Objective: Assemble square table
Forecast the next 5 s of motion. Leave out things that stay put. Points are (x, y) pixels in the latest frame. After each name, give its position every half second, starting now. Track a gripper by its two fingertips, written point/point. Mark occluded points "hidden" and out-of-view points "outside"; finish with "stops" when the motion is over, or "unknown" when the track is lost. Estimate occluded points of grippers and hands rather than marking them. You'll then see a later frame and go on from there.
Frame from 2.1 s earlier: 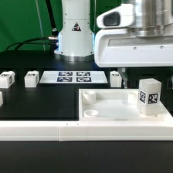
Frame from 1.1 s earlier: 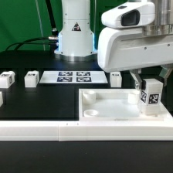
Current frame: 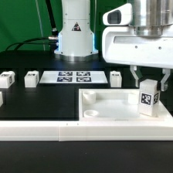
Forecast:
gripper: (145, 87)/(159, 89) (148, 86)/(159, 90) (139, 85)/(168, 91) (136, 88)/(170, 89) (135, 91)/(167, 87) (141, 91)/(160, 87) (143, 90)/(157, 88) (143, 89)/(158, 90) (145, 88)/(158, 91) (147, 88)/(158, 91) (137, 86)/(167, 91)

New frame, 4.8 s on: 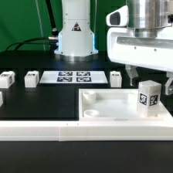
gripper: (140, 87)/(163, 92) (135, 87)/(168, 90) (134, 90)/(168, 88) (136, 93)/(163, 87) (143, 92)/(156, 89) (142, 90)/(157, 89) (142, 89)/(157, 91) (143, 89)/(155, 91) (135, 88)/(164, 91) (130, 90)/(165, 91) (133, 94)/(165, 90)

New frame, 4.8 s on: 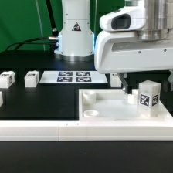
white table leg: (149, 99) (149, 99) (149, 99) (149, 99) (149, 99) (147, 99) (144, 99) stops
white square tabletop: (118, 106) (118, 106) (118, 106) (118, 106) (117, 106) (116, 106) (115, 106) stops
gripper: (131, 93)/(164, 90) (136, 94)/(164, 89) (141, 94)/(157, 90) (143, 93)/(156, 91) (142, 92)/(158, 92) (135, 90)/(150, 93) (130, 84)/(162, 89) (126, 70)/(160, 71) (125, 70)/(160, 71) (120, 68)/(153, 66) (120, 66)/(150, 65)

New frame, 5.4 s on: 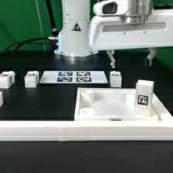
white table leg: (116, 79) (116, 79) (116, 79) (116, 79) (116, 79) (116, 79) (116, 79) (116, 79) (116, 79) (115, 79) (113, 71)
gripper: (119, 67)/(145, 65) (115, 66)/(141, 65) (110, 68)/(133, 66) (107, 69)/(130, 68) (107, 69)/(129, 68) (106, 71)/(128, 70) (104, 72)/(126, 72) (104, 75)/(125, 74) (103, 78)/(124, 78) (109, 78)/(119, 78) (108, 76)/(118, 76)

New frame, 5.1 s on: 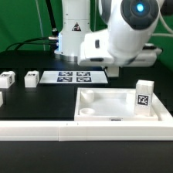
white table leg: (112, 69) (110, 65) (108, 61) (107, 58) (107, 61) (105, 61) (101, 63) (95, 68) (89, 72) (86, 80) (87, 89)
gripper: (107, 72)/(117, 72) (101, 53)/(112, 53) (101, 59)/(112, 59) (100, 56)/(112, 55) (99, 61)/(112, 61) (97, 57)/(110, 57) (95, 58)/(108, 58) (86, 65)/(100, 65) (81, 65)/(96, 65) (74, 73)/(90, 73) (79, 84)/(94, 84)

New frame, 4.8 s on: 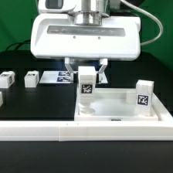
white table leg: (86, 88) (89, 91) (91, 94) (91, 95) (90, 95) (88, 95) stops
gripper: (76, 81)/(91, 81) (82, 85)/(97, 86) (83, 89)/(98, 90) (83, 90)/(98, 90) (83, 89)/(98, 90) (79, 90)/(94, 91) (72, 89)/(101, 91) (69, 87)/(102, 89) (68, 69)/(103, 71) (69, 76)/(103, 77) (73, 82)/(106, 80)

